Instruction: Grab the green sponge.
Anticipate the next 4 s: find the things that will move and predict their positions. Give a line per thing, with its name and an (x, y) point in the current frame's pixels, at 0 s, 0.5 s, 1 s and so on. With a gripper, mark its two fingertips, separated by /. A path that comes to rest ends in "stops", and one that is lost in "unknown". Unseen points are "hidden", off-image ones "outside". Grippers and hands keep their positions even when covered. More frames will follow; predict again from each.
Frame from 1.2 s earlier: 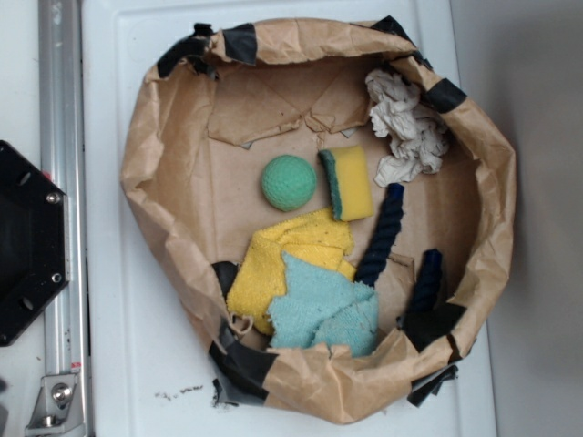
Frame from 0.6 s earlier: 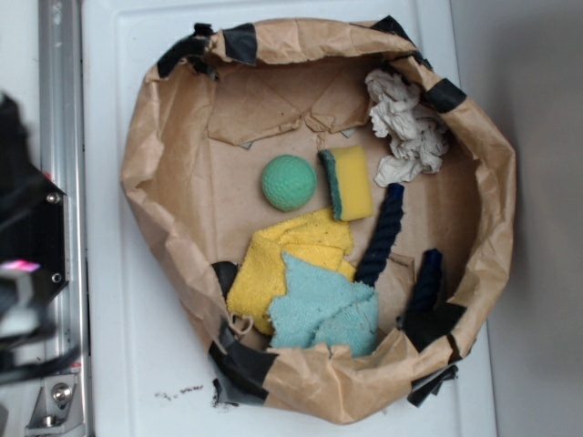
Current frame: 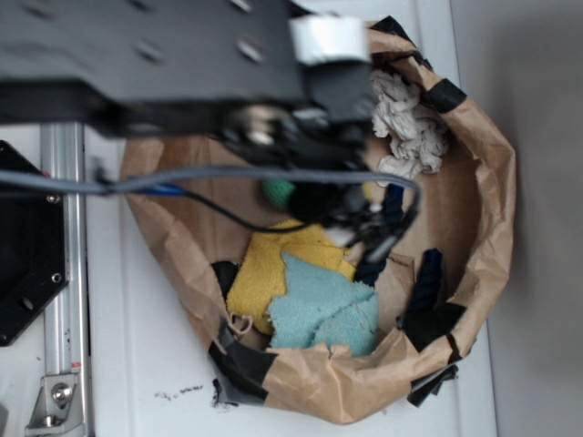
yellow and green sponge: (346, 183) (346, 183) hidden hidden hidden (331, 178) (330, 174) (330, 180) (328, 185)
green ball: (289, 182) (289, 182) hidden hidden (276, 184) (277, 183) (281, 181) (276, 185) (269, 188)
black robot gripper: (273, 127)/(337, 228) (332, 139)/(386, 220) (314, 150)/(366, 209) (292, 153)/(376, 205) (284, 154)/(375, 208) (298, 152)/(360, 215) (307, 150)/(357, 198) (314, 156)/(356, 201) (317, 158)/(355, 206)

